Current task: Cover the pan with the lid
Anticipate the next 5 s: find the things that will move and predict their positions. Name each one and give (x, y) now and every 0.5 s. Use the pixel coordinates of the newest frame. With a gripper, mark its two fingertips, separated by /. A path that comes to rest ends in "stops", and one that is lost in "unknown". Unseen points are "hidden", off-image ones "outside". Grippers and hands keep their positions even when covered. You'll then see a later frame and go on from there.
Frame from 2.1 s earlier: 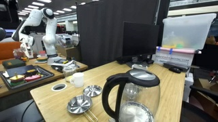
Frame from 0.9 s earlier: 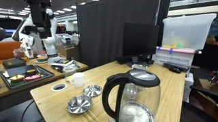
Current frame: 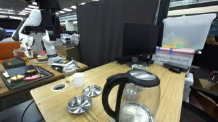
gripper: (55, 40)/(59, 38) (72, 55)/(76, 51) (78, 59)/(82, 56) (79, 68)/(83, 63) (81, 82)/(85, 77) (82, 83)/(86, 78) (85, 84)/(89, 79) (88, 87)/(93, 81) (89, 89)/(94, 83) (88, 92)/(93, 86) (91, 91)/(93, 88)

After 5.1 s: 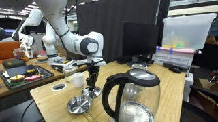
round steel lid: (92, 92) (93, 89) (94, 82) (92, 82) (86, 91) (79, 99) (77, 102) (79, 103) (80, 103) (81, 103) (81, 102)
gripper: (91, 91)/(93, 89) (92, 89)/(92, 89) (95, 79)/(96, 79) (92, 81)/(93, 81) (84, 93)/(84, 93) (77, 99)/(77, 99) (77, 100)/(77, 100) (79, 100)/(79, 100) (81, 101)/(81, 101) stops

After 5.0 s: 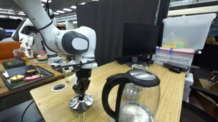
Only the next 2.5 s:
small steel pan with wire handle: (81, 105) (81, 104) (82, 103) (83, 101) stops
gripper: (81, 100)/(82, 100) (79, 102)/(82, 100) (77, 103)/(83, 98) (75, 105)/(84, 97) (78, 100)/(87, 91) (77, 94)/(86, 86)

